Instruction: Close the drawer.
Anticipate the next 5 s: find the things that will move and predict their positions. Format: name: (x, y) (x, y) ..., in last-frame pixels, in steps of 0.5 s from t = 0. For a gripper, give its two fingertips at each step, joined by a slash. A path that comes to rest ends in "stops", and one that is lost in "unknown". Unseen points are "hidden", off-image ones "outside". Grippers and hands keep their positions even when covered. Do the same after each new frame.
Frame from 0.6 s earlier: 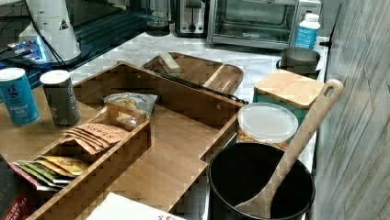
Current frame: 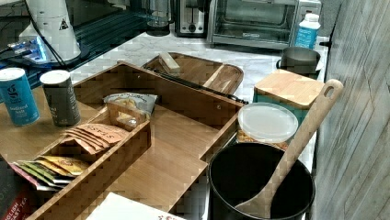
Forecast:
wooden drawer with black handle: (161, 117) (161, 117) (161, 117) (161, 117) (161, 117) (161, 117) (158, 120) (154, 123) (141, 136) (115, 161) (103, 173)
gray snack bag: (130, 108) (130, 108) (130, 108) (130, 108) (130, 108) (130, 108) (127, 110) (122, 113) (119, 114) hidden hidden
black robot gripper: outside outside outside (218, 60)/(222, 60) (209, 72)/(214, 72) (204, 83)/(208, 84) (198, 89)/(202, 89) (191, 93)/(195, 94) (179, 103)/(183, 104) (157, 121)/(162, 123) (147, 125)/(151, 127)

